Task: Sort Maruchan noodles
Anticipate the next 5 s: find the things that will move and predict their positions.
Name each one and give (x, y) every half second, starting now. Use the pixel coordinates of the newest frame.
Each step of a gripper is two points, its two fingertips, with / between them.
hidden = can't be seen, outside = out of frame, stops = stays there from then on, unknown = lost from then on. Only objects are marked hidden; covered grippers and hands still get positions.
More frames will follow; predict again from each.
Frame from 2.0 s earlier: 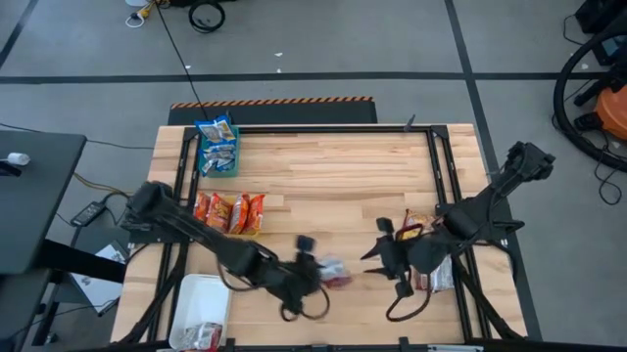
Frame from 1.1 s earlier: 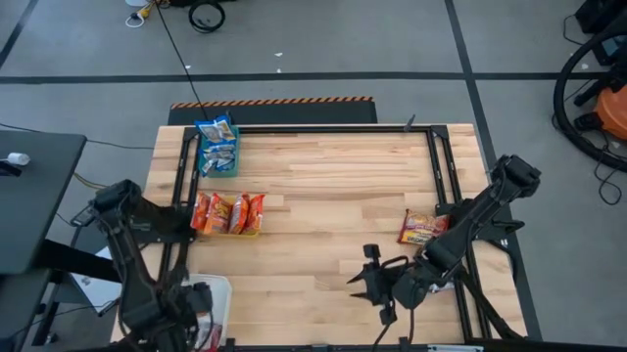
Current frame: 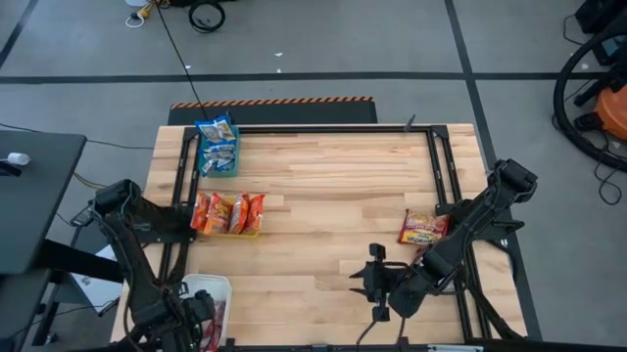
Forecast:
orange and red noodle packet: (423, 228) (423, 228) (423, 228) (423, 228) (423, 228) (423, 228) (423, 229) (418, 230) (405, 234) (353, 264) (343, 280)
robot's left gripper: (188, 320)/(190, 334) (203, 296)/(206, 312) (202, 280)/(212, 289) (201, 307)/(209, 315) (205, 311)/(212, 320) (202, 311)/(211, 323) (206, 308)/(214, 320) (220, 312)/(225, 326) (254, 299)/(255, 316) (308, 285)/(305, 304) (339, 265)/(337, 285)
robot's right gripper: (350, 289)/(350, 278) (379, 255)/(381, 246) (375, 259)/(377, 250) (372, 266)/(373, 256) (373, 266)/(374, 256) (388, 252)/(389, 242) (416, 232)/(419, 223) (409, 232)/(414, 226) (393, 235)/(393, 234) (347, 266)/(347, 266) (348, 280)/(348, 280)

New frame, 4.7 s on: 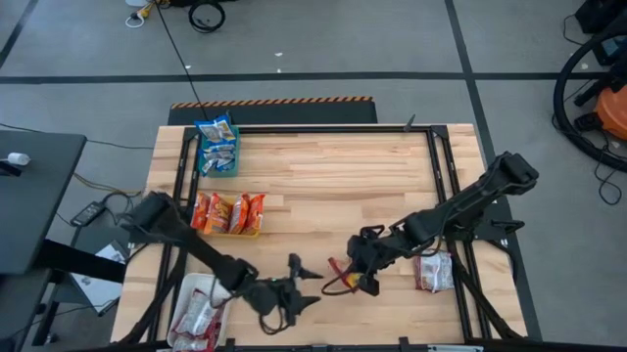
orange and red noodle packet: (346, 274) (342, 284) (341, 284) (340, 286) (339, 287) (341, 288) (349, 284) (353, 280) (342, 280) (285, 288) (227, 296)
robot's left gripper: (323, 278)/(321, 298) (346, 277)/(341, 296) (345, 271)/(341, 290) (342, 283)/(340, 294) (327, 290)/(325, 296) (328, 291)/(321, 305) (338, 293)/(331, 305) (347, 286)/(340, 297) (345, 282)/(341, 290) (320, 291)/(320, 293) (209, 303)/(209, 304)
robot's right gripper: (349, 271)/(349, 271) (345, 281)/(345, 281) (340, 280)/(340, 280) (344, 286)/(342, 280) (362, 301)/(360, 294) (366, 312)/(365, 305) (367, 312)/(366, 306) (369, 313)/(368, 306) (368, 313)/(367, 306) (368, 312)/(367, 305) (365, 307)/(364, 301)

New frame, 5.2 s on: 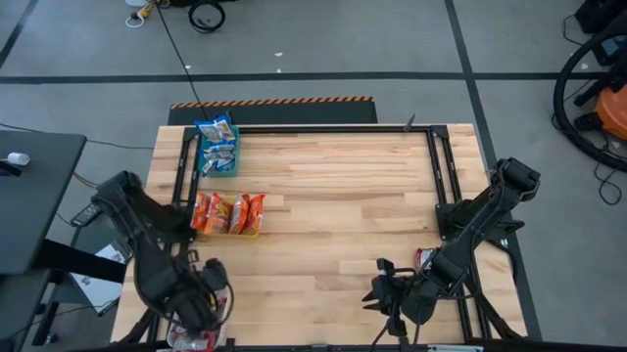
silver and red noodle packet: (434, 270) (434, 270) (434, 270) (431, 270) (426, 270) (422, 271) (378, 281) (324, 294) (320, 284) (315, 273) (310, 280)
robot's left gripper: (203, 293)/(203, 294) (205, 294)/(205, 295) (196, 281)/(198, 290) (210, 318)/(209, 330) (234, 307)/(232, 322) (241, 300)/(239, 315) (282, 285)/(282, 303) (328, 284)/(325, 305) (323, 280)/(325, 302) (324, 270)/(327, 290) (322, 263)/(324, 276)
robot's right gripper: (364, 308)/(364, 301) (365, 314)/(364, 307) (360, 294)/(360, 288) (419, 282)/(419, 274) (448, 297)/(446, 288) (433, 286)/(433, 285) (364, 293)/(364, 293) (337, 287)/(337, 286) (332, 278)/(332, 278) (328, 271)/(328, 271) (327, 269)/(327, 268)

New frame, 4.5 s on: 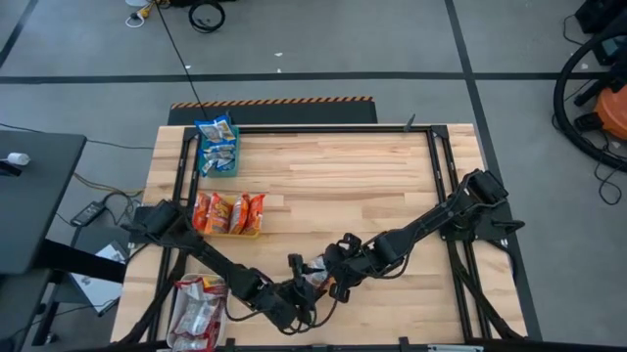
silver and red noodle packet: (315, 273) (310, 280) (305, 286) (200, 302) (199, 305) (196, 305) (196, 300) stops
robot's left gripper: (324, 270)/(327, 290) (322, 263)/(324, 276) (308, 285)/(308, 286) (202, 300)/(202, 301) (202, 301)/(202, 301) (175, 310)/(173, 322) (180, 350)/outside (186, 329)/(181, 340) (193, 331)/(185, 340) (188, 333)/(188, 334) (179, 326)/(179, 326)
robot's right gripper: (328, 271)/(328, 271) (327, 269)/(327, 268) (333, 279)/(333, 274) (334, 280)/(334, 275) (337, 282)/(338, 277) (333, 271)/(335, 266) (325, 256)/(327, 252) (326, 260)/(328, 255) stops

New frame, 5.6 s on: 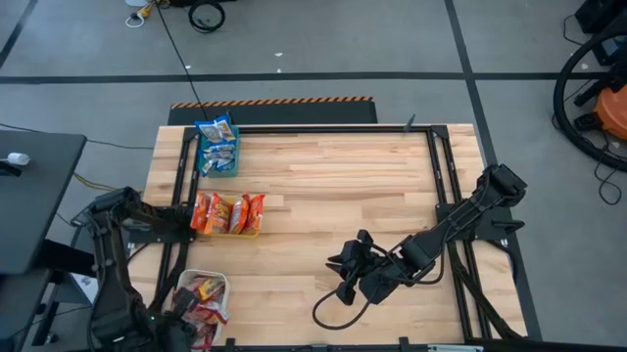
robot's left gripper: (176, 335)/(176, 335) (185, 321)/(183, 325) (213, 300)/(210, 312) (182, 301)/(181, 306) (186, 302)/(185, 308) (240, 262)/(237, 275) (269, 205)/(269, 213) (253, 180)/(253, 188) (234, 186)/(235, 194) (244, 194)/(245, 198) (245, 212)/(245, 213)
robot's right gripper: (327, 265)/(329, 260) (327, 266)/(329, 261) (328, 266)/(330, 262) (329, 269)/(331, 264) (328, 266)/(330, 261) (316, 250)/(317, 247) (334, 219)/(334, 218) (375, 208)/(375, 208) (386, 208)/(386, 208) (388, 208)/(388, 207) (388, 206)/(388, 203)

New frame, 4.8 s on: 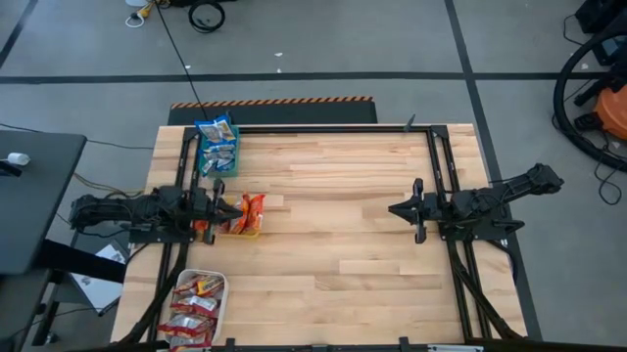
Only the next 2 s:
robot's right gripper: (388, 209)/(388, 207) (391, 197)/(391, 195) (385, 198)/(386, 195) stops

